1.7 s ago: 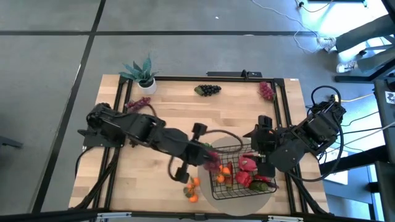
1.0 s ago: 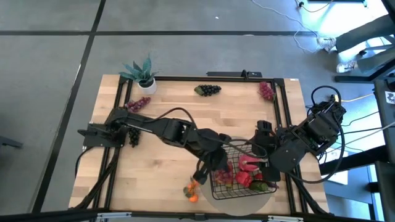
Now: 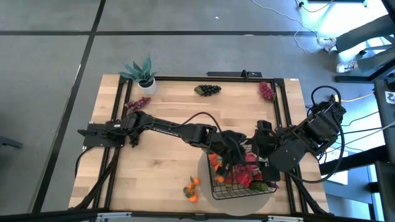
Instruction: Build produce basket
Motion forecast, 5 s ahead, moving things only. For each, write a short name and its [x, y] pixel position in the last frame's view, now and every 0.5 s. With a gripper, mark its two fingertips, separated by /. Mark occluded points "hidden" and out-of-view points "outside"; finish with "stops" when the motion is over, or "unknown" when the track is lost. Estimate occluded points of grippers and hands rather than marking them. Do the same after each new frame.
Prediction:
red grape bunch: [240, 168] [239, 164] [236, 163] [232, 165] stops
robot's left gripper: [246, 164]/[246, 164] [242, 159]/[242, 159] [242, 155]/[242, 155] [242, 154]/[242, 154] [243, 151]/[242, 154] [236, 148]/[236, 151] [211, 144]/[211, 147] [177, 150]/[178, 153] [177, 170]/[177, 173] [186, 185]/[185, 188] [195, 197]/[194, 200]
robot's right gripper: [247, 163]/[246, 145] [247, 163]/[246, 145] [247, 163]/[246, 145] [247, 163]/[246, 145] [247, 163]/[246, 145] [249, 165]/[247, 147] [251, 158]/[251, 140] [251, 158]/[250, 140] [254, 162]/[251, 144] [257, 168]/[254, 150] [261, 173]/[256, 155]

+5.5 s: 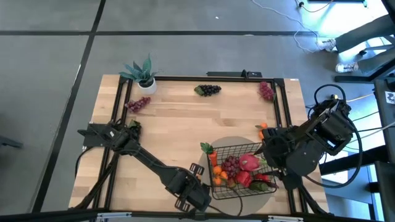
robot's left gripper: [197, 187]/[196, 189] [192, 185]/[191, 188] [193, 186]/[192, 188] [191, 187]/[191, 187] [193, 189]/[193, 189] [190, 185]/[190, 185] [191, 184]/[191, 185] [186, 183]/[186, 187] [187, 187]/[186, 190] [186, 186]/[186, 190] [186, 190]/[186, 190]

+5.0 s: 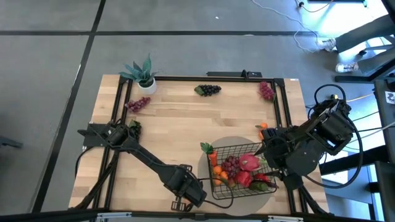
tangerine cluster with leaves: hidden [197, 189] [206, 184] [217, 178] stops
robot's left gripper: [185, 191]/[185, 191] [194, 190]/[194, 190] [211, 183]/[211, 183] [215, 174]/[215, 174] [216, 174]/[216, 174] [217, 173]/[217, 174] [217, 166]/[217, 169] [209, 148]/[209, 151] [199, 136]/[200, 139] [199, 114]/[200, 117] [198, 98]/[199, 101]
robot's right gripper: [263, 174]/[256, 157] [263, 174]/[256, 157] [262, 173]/[255, 155] [261, 172]/[254, 154] [261, 172]/[254, 154] [261, 172]/[254, 154] [261, 166]/[255, 147] [257, 141]/[257, 123] [252, 121]/[258, 106] [262, 113]/[272, 106] [266, 130]/[277, 126]

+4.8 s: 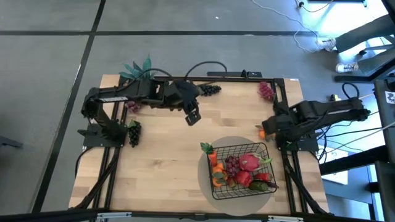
tangerine cluster with leaves: [263, 131] [263, 131] [263, 131] [263, 131] [263, 131] [263, 131] [262, 131] [258, 126] [245, 148] [241, 161] [240, 171]
robot's left gripper: [198, 101]/[199, 104] [198, 96]/[199, 98] [198, 95]/[199, 98] [198, 95]/[199, 98] [198, 95]/[199, 98] [198, 95]/[199, 98] [198, 95]/[199, 98] [198, 95]/[199, 98] [200, 97]/[200, 100] [201, 94]/[201, 96] [202, 109]/[201, 112]
robot's right gripper: [269, 125]/[280, 121] [263, 133]/[275, 130] [262, 133]/[273, 129] [261, 131]/[271, 128] [260, 132]/[270, 129] [264, 131]/[266, 130] [264, 130]/[264, 130] [258, 123]/[258, 123] [248, 141]/[248, 141] [246, 173]/[246, 172] [244, 176]/[244, 176]

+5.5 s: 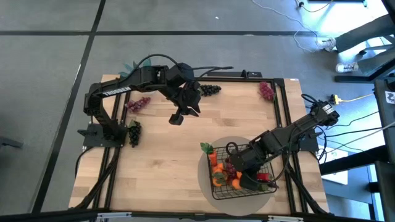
robot's left gripper: [200, 113]/[199, 115] [199, 106]/[198, 109] [176, 101]/[178, 103] [169, 102]/[170, 104] [165, 111]/[166, 112] [154, 124]/[156, 126] [136, 127]/[139, 129] [136, 126]/[139, 128] [132, 128]/[135, 129] stops
robot's right gripper: [244, 176]/[244, 175] [245, 176]/[245, 173] [242, 148]/[243, 145] [242, 126]/[243, 123] [241, 114]/[242, 112] [240, 114]/[240, 111] stops

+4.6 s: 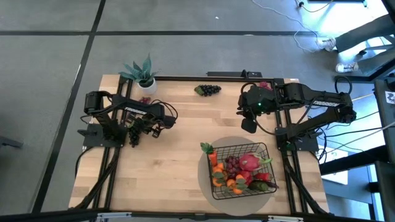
black grape bunch with leaf: [134, 133] [134, 133] [138, 132] [144, 129] [158, 126] [181, 125] [202, 128] [217, 137] [227, 164] [233, 174] [232, 169]
robot's left gripper: [133, 128]/[136, 130] [133, 128]/[136, 130] [134, 129]/[135, 130] [137, 128]/[137, 128] [154, 124]/[154, 124] [175, 115]/[175, 115] [204, 120]/[204, 120] [218, 136]/[218, 136] [227, 164]/[227, 164] [235, 169]/[235, 169] [238, 159]/[238, 159]
robot's right gripper: [237, 113]/[238, 110] [237, 113]/[238, 110] [237, 113]/[238, 110] [237, 113]/[238, 110] [240, 114]/[241, 111] [246, 111]/[247, 108] stops

